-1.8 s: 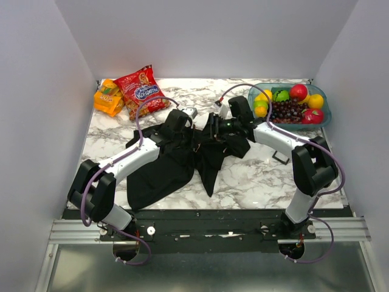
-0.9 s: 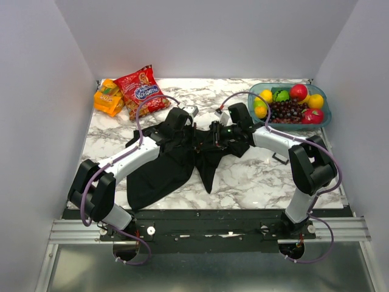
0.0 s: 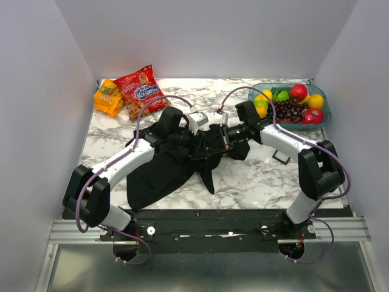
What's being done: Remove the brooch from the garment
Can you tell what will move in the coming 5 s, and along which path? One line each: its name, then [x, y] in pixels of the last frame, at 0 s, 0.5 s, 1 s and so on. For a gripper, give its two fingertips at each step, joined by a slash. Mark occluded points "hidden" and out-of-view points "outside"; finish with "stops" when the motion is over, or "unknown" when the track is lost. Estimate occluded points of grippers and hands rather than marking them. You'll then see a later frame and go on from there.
small gold brooch: [207, 150] [210, 153] [210, 153] [209, 153] [208, 156] [207, 159] [208, 153] [212, 140] [215, 130] [213, 136] [213, 136]
robot's left gripper: [202, 148]/[208, 155] [202, 155]/[204, 159] [205, 151]/[205, 151] [206, 151]/[206, 151] [208, 152]/[209, 153] [207, 154]/[208, 155] [205, 152]/[205, 152] [201, 154]/[201, 154] [191, 147]/[194, 152] [200, 126]/[203, 133] [206, 129]/[208, 135]
robot's right gripper: [207, 153]/[207, 153] [211, 154]/[211, 154] [211, 153]/[211, 153] [210, 153]/[210, 153] [209, 155]/[209, 155] [209, 157]/[209, 157] [209, 154]/[209, 154] [220, 127]/[220, 127] [218, 131]/[218, 131] [216, 136]/[216, 136] [215, 136]/[215, 136]

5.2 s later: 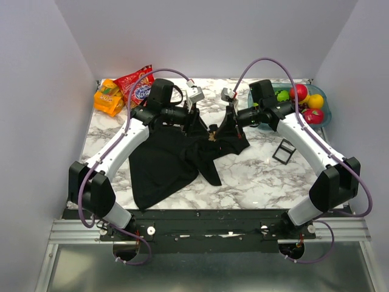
robot's right gripper: [214, 136]/[214, 136] [214, 135]/[214, 135] [215, 138]/[215, 130] [213, 133]/[214, 125] [212, 133]/[213, 125] [212, 133]/[212, 128] [214, 137]/[216, 128] [215, 135]/[216, 131] [215, 134]/[216, 131] [215, 134]/[215, 134] [216, 135]/[216, 135]

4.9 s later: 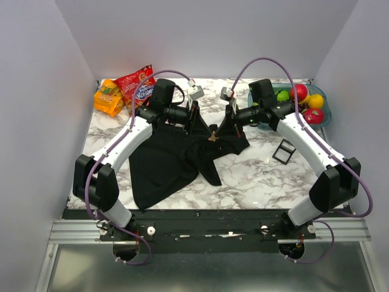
robot's left gripper: [211, 131]/[212, 134] [214, 132]/[215, 136] [215, 134]/[215, 136] [214, 133]/[214, 134] [212, 131]/[212, 134] [209, 115]/[211, 123] [206, 115]/[209, 121] [212, 120]/[214, 126] [218, 127]/[220, 132] [217, 129]/[219, 134] [216, 129]/[218, 133]

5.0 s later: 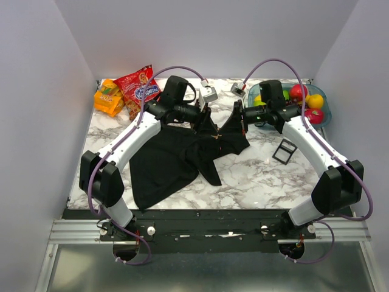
small gold brooch: [216, 136] [216, 136] [216, 136] [216, 135] [216, 135] [216, 134] [234, 136] hidden hidden hidden hidden
robot's left gripper: [216, 129]/[218, 133] [217, 130]/[218, 133] [217, 131]/[217, 132] [216, 128]/[217, 132] [215, 126]/[216, 132] [214, 119]/[216, 125] [205, 115]/[209, 122] [189, 128]/[200, 138] stops
robot's right gripper: [219, 132]/[219, 132] [219, 132]/[219, 132] [219, 132]/[219, 132] [219, 132]/[219, 132] [219, 132]/[219, 132] [219, 132]/[219, 132] [234, 132]/[234, 132] [276, 152]/[276, 152] [284, 147]/[284, 147] [286, 152]/[287, 151] [281, 157]/[286, 148]

